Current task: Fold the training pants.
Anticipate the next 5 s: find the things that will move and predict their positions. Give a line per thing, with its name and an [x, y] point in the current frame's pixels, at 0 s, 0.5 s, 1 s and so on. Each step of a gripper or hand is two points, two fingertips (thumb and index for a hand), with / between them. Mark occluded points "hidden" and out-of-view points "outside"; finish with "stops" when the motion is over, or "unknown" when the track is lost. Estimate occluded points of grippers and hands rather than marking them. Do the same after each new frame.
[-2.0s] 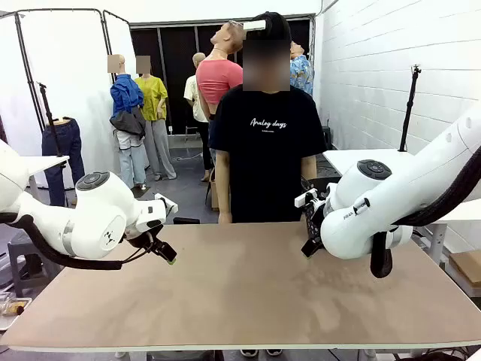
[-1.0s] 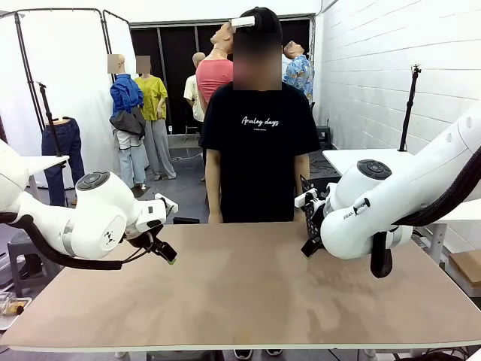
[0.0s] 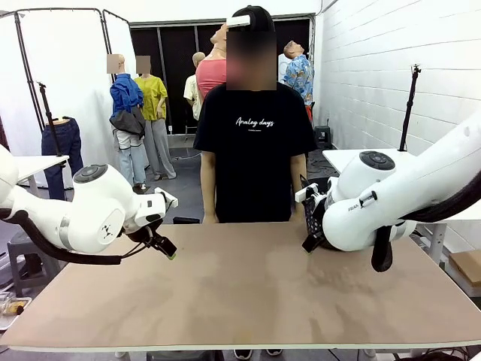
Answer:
gray training pants: [338, 213] [338, 213] [338, 213] [338, 213] [338, 213] [338, 213] [338, 214] [338, 211] [330, 132] [253, 80] [246, 136]
hand on the left: [216, 229]/[212, 238] [218, 229]/[214, 238] [220, 229]/[215, 238] [235, 220]/[232, 227] [305, 178]/[312, 174] [334, 195]/[342, 197] [343, 205]/[351, 207] [344, 201]/[353, 201] [313, 79]/[319, 71] [199, 4]/[195, 1] [209, 71]/[207, 73]
hand on the right: [291, 223]/[295, 233] [291, 223]/[294, 233] [290, 223]/[294, 233] [291, 223]/[295, 233] [295, 222]/[299, 231] [300, 219]/[303, 228] [301, 216]/[305, 225] [302, 212]/[306, 221] [310, 183]/[313, 191] [310, 182]/[315, 190] [280, 160]/[281, 166]
robot's left gripper: [172, 257]/[152, 245] [166, 238]/[145, 225] [163, 223]/[141, 209] [164, 220]/[142, 205] stops
robot's right gripper: [328, 238]/[307, 251] [335, 213]/[313, 226] [337, 196]/[314, 210] [338, 192]/[316, 206] stops

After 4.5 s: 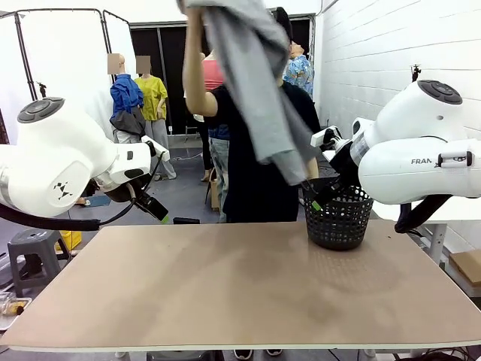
gray training pants: [253, 80] [246, 136] [238, 193] [238, 190] [238, 188] [247, 186] [252, 192] [246, 206] [248, 231] [247, 237] [240, 215]
hand on the left: [199, 4]/[195, 1] [209, 71]/[207, 73] [218, 138]/[219, 144] [222, 136]/[224, 140] [227, 133]/[228, 136] [228, 110]/[234, 114] [243, 113]/[250, 114] [222, 118]/[226, 123] [220, 150]/[221, 157] [211, 157]/[210, 167] [193, 128]/[192, 138]
hand on the right: [310, 182]/[315, 190] [280, 160]/[281, 166] [249, 138]/[247, 143] [248, 117]/[249, 121] [247, 96]/[251, 99] [254, 89]/[249, 95] [242, 116]/[229, 129] [259, 165]/[260, 173] [270, 170]/[268, 178] [275, 161]/[271, 169] [271, 130]/[267, 137]

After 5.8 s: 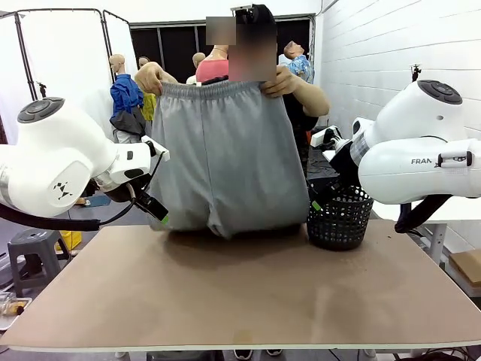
gray training pants: [229, 180] [237, 185] [246, 189] [252, 189] [248, 188] [240, 188] [236, 188] [234, 187] [231, 188] [232, 189] [236, 192]
hand on the left: [163, 83]/[162, 92] [184, 89]/[190, 87] [215, 92]/[223, 93] [234, 92]/[241, 96] [223, 91]/[227, 97] [218, 92]/[221, 102] [233, 90]/[236, 102] [233, 88]/[236, 99] [229, 86]/[232, 98] [232, 89]/[232, 103] [240, 97]/[236, 113]
hand on the right: [264, 81]/[261, 87] [270, 86]/[263, 99] [260, 91]/[256, 107] [253, 94]/[248, 107] [255, 93]/[246, 103] [256, 95]/[249, 103] [260, 137]/[258, 145] [262, 187]/[261, 196] [265, 195]/[263, 205] [263, 167]/[259, 176] [256, 119]/[247, 129]

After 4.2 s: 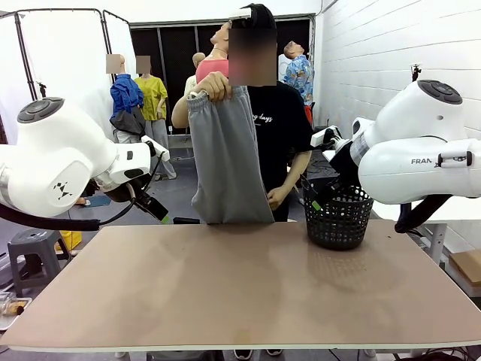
gray training pants: [230, 188] [234, 190] [238, 193] [234, 200] [228, 203] [225, 200] [231, 197] [238, 194] [243, 196] [245, 202] [246, 209]
hand on the left: [227, 85]/[230, 97] [235, 93]/[234, 107] [243, 100]/[238, 117] [233, 116]/[232, 129] [225, 122]/[226, 133] [230, 113]/[226, 127] [251, 107]/[237, 128] [265, 106]/[245, 133] [275, 113]/[253, 139] [278, 125]/[256, 150] [280, 138]/[257, 162]
hand on the right: [268, 196]/[265, 205] [260, 148]/[254, 157] [253, 100]/[243, 110] [246, 114]/[236, 124] [256, 122]/[251, 133] [285, 157]/[287, 168] [300, 205]/[304, 215] [307, 196]/[310, 206] outside outside outside
robot's left gripper: [165, 220]/[142, 205] [165, 220]/[142, 205] [165, 220]/[142, 205] [165, 220]/[142, 205] [165, 220]/[142, 205] [165, 220]/[142, 205] [165, 220]/[142, 205] [165, 220]/[142, 205] [165, 220]/[142, 205] [165, 220]/[142, 205] [154, 226]/[145, 202]
robot's right gripper: [338, 192]/[316, 206] [338, 192]/[316, 206] [338, 192]/[316, 206] [338, 192]/[316, 206] [338, 192]/[316, 206] [338, 192]/[316, 206] [338, 192]/[316, 206] [338, 192]/[316, 206] [338, 192]/[316, 206] [337, 192]/[316, 206] [337, 187]/[327, 210]

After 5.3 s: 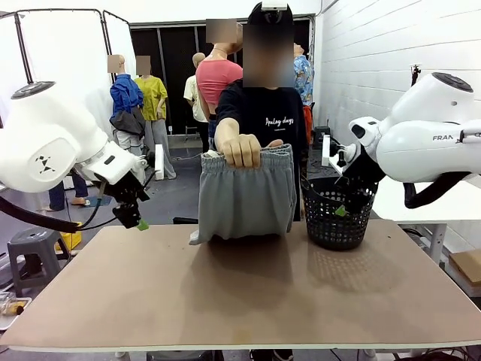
robot's left gripper: [145, 228]/[148, 201] [139, 233]/[148, 206] [137, 238]/[148, 212] [139, 240]/[153, 216] [160, 231]/[171, 206] [178, 227]/[186, 201] [192, 219]/[194, 193] [202, 218]/[203, 192] [207, 216]/[209, 190] [218, 209]/[217, 185] [223, 206]/[222, 183]
robot's right gripper: [338, 188]/[339, 214] [343, 192]/[348, 218] [337, 194]/[342, 220] [325, 203]/[330, 228] [312, 197]/[315, 223] [298, 191]/[301, 218] [289, 194]/[292, 220] [286, 194]/[290, 219] [282, 192]/[286, 217] [273, 185]/[280, 211] [269, 178]/[275, 203]

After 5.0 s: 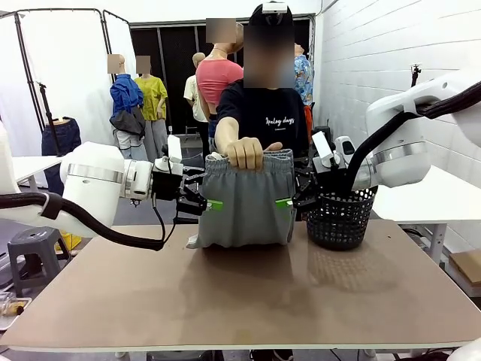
hand on the left: [281, 145]/[260, 168] [281, 144]/[260, 168] [281, 144]/[260, 167] [280, 141]/[259, 164] [279, 144]/[262, 162] [240, 160]/[230, 173] [209, 176]/[204, 185] [207, 190]/[203, 199] [206, 202]/[202, 211] [203, 200]/[199, 209] [202, 193]/[199, 203]
robot's left gripper: [223, 206]/[222, 183] [227, 202]/[226, 185] [231, 195]/[230, 188] [231, 188]/[231, 187] stops
robot's right gripper: [269, 178]/[275, 203] [267, 176]/[272, 198] [263, 182]/[265, 191] [263, 185]/[263, 186] stops

